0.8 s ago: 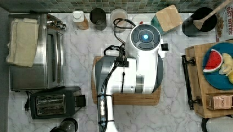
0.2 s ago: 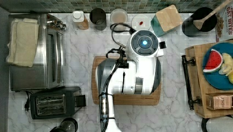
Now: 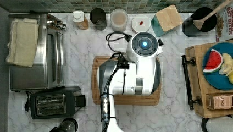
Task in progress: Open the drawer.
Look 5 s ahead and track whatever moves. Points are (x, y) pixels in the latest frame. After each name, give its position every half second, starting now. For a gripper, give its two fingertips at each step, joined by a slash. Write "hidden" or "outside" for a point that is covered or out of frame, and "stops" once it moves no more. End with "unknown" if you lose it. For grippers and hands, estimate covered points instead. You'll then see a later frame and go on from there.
wooden drawer with black handle: (215, 79) (215, 79) (215, 79) (215, 79) (215, 79) (215, 79) (215, 79) (215, 79) (215, 79) (211, 80) (207, 81)
gripper: (143, 65)/(126, 59) (153, 63)/(135, 64) (167, 61)/(150, 64) (186, 68)/(169, 71) (198, 73)/(180, 75) (195, 75)/(178, 77) (191, 76)/(175, 78) (194, 78)/(178, 80) (191, 79)/(175, 80) (189, 79)/(174, 80) (181, 79)/(167, 80)

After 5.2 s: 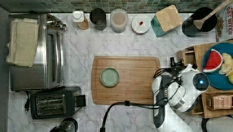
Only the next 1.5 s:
wooden drawer with black handle: (204, 81) (184, 84) (175, 85) (175, 85)
gripper: (177, 80)/(163, 81) (157, 82)/(143, 82) (149, 83)/(135, 84) (149, 83)/(135, 84)

